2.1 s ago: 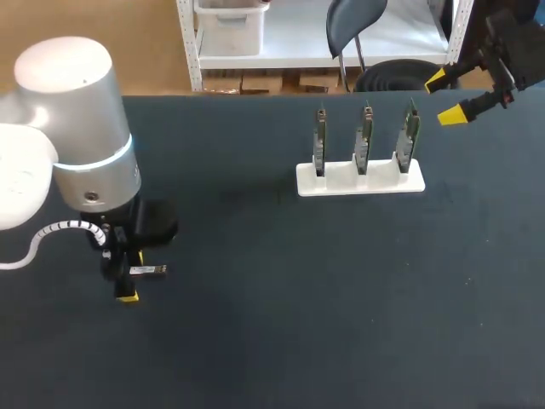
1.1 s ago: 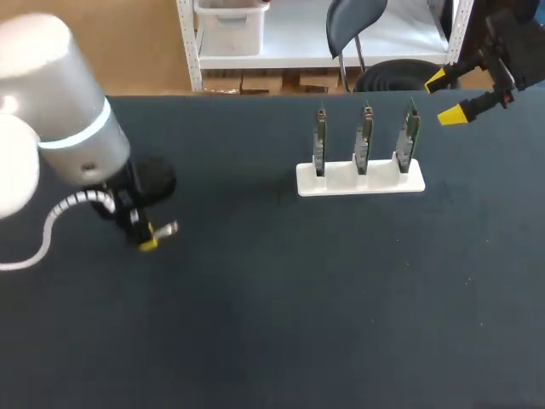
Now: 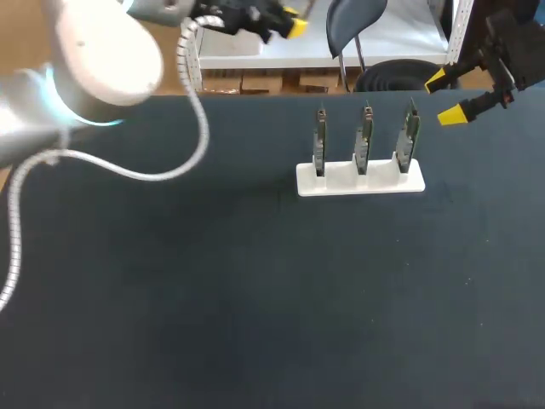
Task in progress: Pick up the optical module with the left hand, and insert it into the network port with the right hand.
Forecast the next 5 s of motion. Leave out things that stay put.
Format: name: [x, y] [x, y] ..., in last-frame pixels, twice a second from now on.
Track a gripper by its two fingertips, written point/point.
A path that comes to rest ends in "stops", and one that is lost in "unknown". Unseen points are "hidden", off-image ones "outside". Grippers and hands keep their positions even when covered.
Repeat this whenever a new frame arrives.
small silver optical module: [307, 11] [364, 25] [390, 42] [406, 47] [415, 51] [420, 58] [423, 64] [424, 68] [424, 71] stops
robot's left gripper: [302, 23]/[305, 27] [361, 40]/[363, 45] [391, 55]/[392, 59] [409, 57]/[410, 62] [414, 64]/[416, 69] [419, 70]/[421, 75] [422, 77]/[424, 81] [423, 83]/[425, 87] [422, 86]/[424, 90] stops

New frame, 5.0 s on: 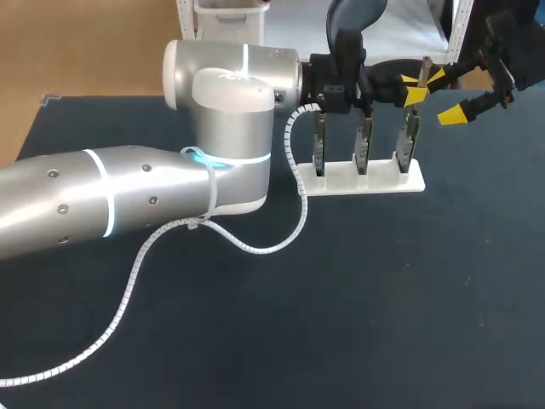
robot's right gripper: [439, 118]/[428, 89] [439, 118]/[428, 89] [439, 118]/[428, 89] [443, 100]/[435, 70] [450, 82]/[439, 49] [433, 80]/[423, 50] [434, 81]/[420, 51] [431, 83]/[418, 55] [430, 82]/[418, 56] [425, 71]/[422, 66] [424, 71]/[422, 67]

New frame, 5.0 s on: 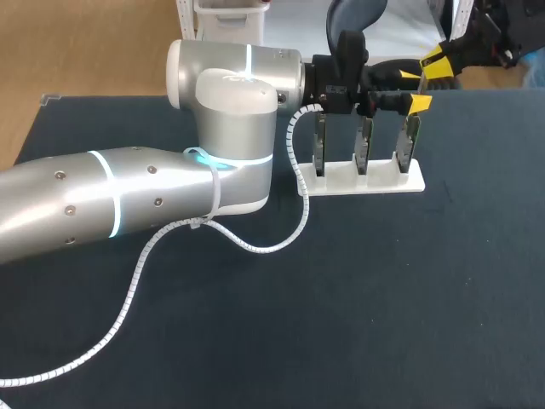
small silver optical module: [424, 77] [424, 77] [424, 77] [424, 77] [423, 76] [422, 76] [422, 82] [421, 89] [419, 95] [416, 98] [415, 102]
robot's left gripper: [420, 84]/[427, 100] [412, 79]/[426, 108] [402, 93]/[413, 121] [398, 103]/[408, 131] [397, 110]/[407, 138] stops
robot's right gripper: [424, 71]/[422, 67] [424, 70]/[422, 66] [424, 70]/[422, 66] [424, 70]/[422, 65] [423, 70]/[421, 65] [422, 70]/[420, 65] [423, 73]/[421, 68] [418, 83]/[416, 78] [418, 88]/[416, 83] [416, 91]/[414, 86] [415, 96]/[413, 91]

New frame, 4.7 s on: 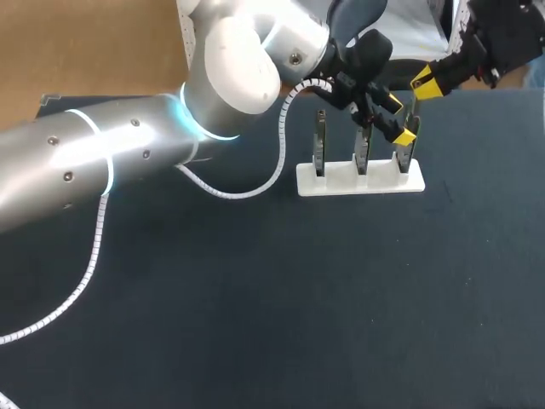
small silver optical module: [415, 100] [415, 103] [415, 105] [415, 106] [415, 107] [415, 107] [415, 107] [415, 107] [414, 110] [413, 116] [412, 121]
robot's right gripper: [415, 93]/[413, 88] [415, 97]/[414, 92] [415, 100]/[413, 96] [419, 103]/[411, 81] [431, 91]/[420, 60] [426, 78]/[422, 66] [421, 75]/[421, 74] [417, 80]/[417, 80] [417, 88]/[417, 88] [415, 97]/[415, 96] [413, 101]/[413, 101]

